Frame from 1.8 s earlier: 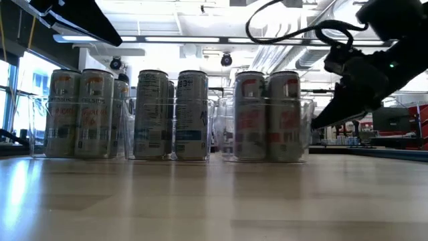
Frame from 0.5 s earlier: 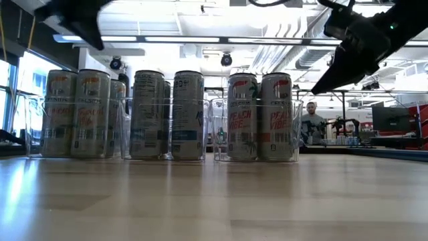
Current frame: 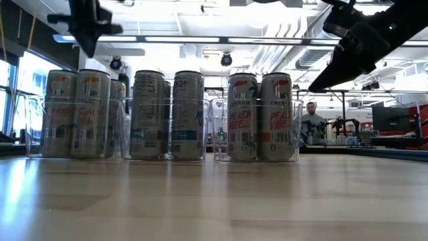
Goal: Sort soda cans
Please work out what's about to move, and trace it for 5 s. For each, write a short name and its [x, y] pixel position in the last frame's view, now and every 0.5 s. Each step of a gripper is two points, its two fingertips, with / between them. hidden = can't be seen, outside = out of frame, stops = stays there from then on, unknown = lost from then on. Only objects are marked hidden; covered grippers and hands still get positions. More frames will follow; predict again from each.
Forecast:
clear plastic bin: [76, 128] [76, 128] [78, 128] [90, 128] [98, 128] [100, 128] [101, 128] stops
clear plastic bin: [165, 130] [165, 130] [165, 130] [175, 130] [185, 130] [189, 130] stops
clear plastic bin: [257, 131] [257, 131] [257, 131] [267, 131] [277, 131] [281, 131] stops
white and orange Tropical Vibe can: [60, 114] [60, 114] [62, 114] [73, 115] [80, 115] [82, 115] [87, 114] [94, 114] stops
white and orange Tropical Vibe can: [91, 114] [90, 114] [92, 114] [101, 114] [106, 114] [109, 113] [114, 112] [119, 112] [115, 113] stops
white and orange Tropical Vibe can: [111, 118] [111, 118] [112, 118] [123, 118] [131, 117] [132, 117] [134, 117] [139, 118] stops
white and blue Celsius can: [147, 114] [147, 114] [148, 114] [159, 115] [169, 116] [172, 116] stops
white and blue Celsius can: [188, 115] [188, 115] [189, 115] [198, 115] [207, 115] [211, 115] stops
white and blue Celsius can: [158, 118] [158, 118] [159, 118] [170, 119] [182, 119] [185, 119] stops
white and red Peach Vibe can: [242, 117] [242, 117] [243, 117] [253, 118] [264, 118] [267, 118] stops
white and red Peach Vibe can: [277, 116] [277, 116] [278, 116] [287, 117] [297, 117] [300, 117] stops
robot's left gripper: [89, 48]/[89, 48] [70, 86]/[70, 86] [76, 118]/[76, 118] [74, 140]/[74, 140] [88, 135]/[88, 135] [57, 110]/[57, 110] [50, 118]/[50, 118] [53, 128]/[53, 128] [45, 105]/[45, 105] [34, 81]/[34, 81] [42, 89]/[42, 89]
robot's right gripper: [309, 89]/[309, 89] [306, 85]/[306, 85] [303, 80]/[303, 80] [303, 80]/[303, 80] [312, 79]/[312, 79] [325, 71]/[325, 71] stops

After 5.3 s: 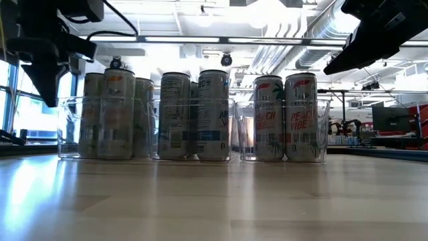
clear plastic bin: [105, 128] [123, 129] [128, 129] [131, 129] [131, 129] [131, 129] [131, 129] [133, 130] [135, 130] stops
clear plastic bin: [191, 130] [211, 131] [215, 131] [218, 131] stops
clear plastic bin: [283, 131] [302, 131] [305, 131] [303, 132] [302, 132] [302, 132] [302, 132] [301, 132] stops
white and orange Tropical Vibe can: [93, 115] [113, 116] [118, 117] [121, 117] [122, 117] [122, 117] [122, 117] [124, 118] [127, 119] stops
white and orange Tropical Vibe can: [116, 113] [139, 115] [144, 115] [147, 116] [148, 116] [148, 116] [148, 116] [150, 117] [152, 117] stops
white and orange Tropical Vibe can: [140, 117] [155, 119] [159, 119] [162, 120] [163, 120] stops
white and blue Celsius can: [174, 116] [193, 116] [197, 116] [199, 116] [200, 116] [200, 116] [200, 116] [201, 117] stops
white and blue Celsius can: [213, 115] [232, 116] [237, 116] [239, 116] [239, 116] [239, 116] [239, 116] [239, 117] stops
white and blue Celsius can: [187, 119] [199, 119] [202, 119] [204, 119] [204, 119] [204, 119] [204, 119] hidden hidden hidden hidden
white and red Peach Vibe can: [269, 118] [286, 118] [289, 118] [288, 119] [286, 120] stops
white and red Peach Vibe can: [302, 117] [319, 117] [322, 118] [319, 118] [318, 119] [318, 119] [318, 119] [317, 120] stops
robot's left gripper: [51, 96]/[51, 96] [76, 96]/[76, 96] [79, 96]/[79, 96] [84, 99]/[84, 99] [85, 100]/[85, 100] [92, 60]/[92, 60] [109, 49]/[109, 49] [124, 116]/[124, 116] [137, 120]/[137, 120] [143, 118]/[143, 118] [140, 112]/[140, 112]
robot's right gripper: [325, 71]/[325, 71] [328, 73]/[328, 73] [366, 106]/[366, 106] [351, 106]/[351, 106] [343, 97]/[343, 97] [316, 46]/[316, 46] [236, 94]/[236, 94] [226, 138]/[226, 138] [224, 138]/[224, 138] [224, 137]/[224, 137] [271, 111]/[271, 111]

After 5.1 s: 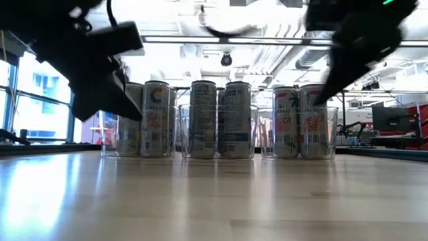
robot's left gripper: [141, 108]/[141, 108] [147, 100]/[147, 100] [150, 99]/[150, 99] [153, 100]/[153, 100] [171, 88]/[171, 88] [172, 87]/[172, 87] [134, 32]/[134, 32] [114, 19]/[114, 19] stops
robot's right gripper: [310, 105]/[310, 105] [363, 108]/[363, 108] [332, 92]/[332, 92] [315, 104]/[315, 104] [307, 131]/[307, 131] [289, 134]/[289, 134] [329, 101]/[329, 101] [346, 131]/[346, 131] [332, 133]/[332, 133] [327, 129]/[327, 129] [341, 130]/[341, 130]

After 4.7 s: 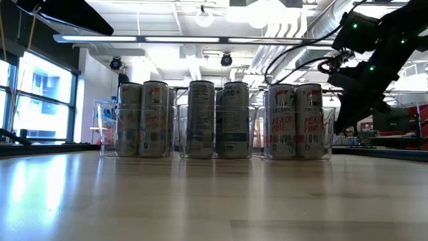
robot's left gripper: [114, 19]/[114, 19] [114, 19]/[114, 19] [117, 22]/[117, 22] [118, 24]/[118, 24] [118, 26]/[118, 26] [154, 52]/[154, 52] [152, 47]/[152, 47] [108, 35]/[108, 35] [106, 55]/[106, 55] [109, 40]/[109, 40] [109, 40]/[109, 40]
robot's right gripper: [336, 130]/[336, 130] [343, 127]/[343, 127] [304, 118]/[304, 118] [271, 120]/[271, 120] [303, 68]/[303, 68] [349, 34]/[349, 34] [327, 32]/[327, 32] [339, 24]/[339, 24] [342, 32]/[342, 32] [334, 44]/[334, 44] [334, 64]/[334, 64]

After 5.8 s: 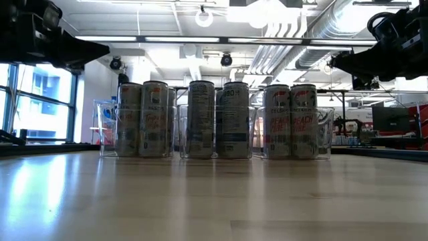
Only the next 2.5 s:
robot's left gripper: [109, 41]/[109, 41] [109, 41]/[109, 41] [109, 45]/[109, 45] [96, 49]/[96, 49] stops

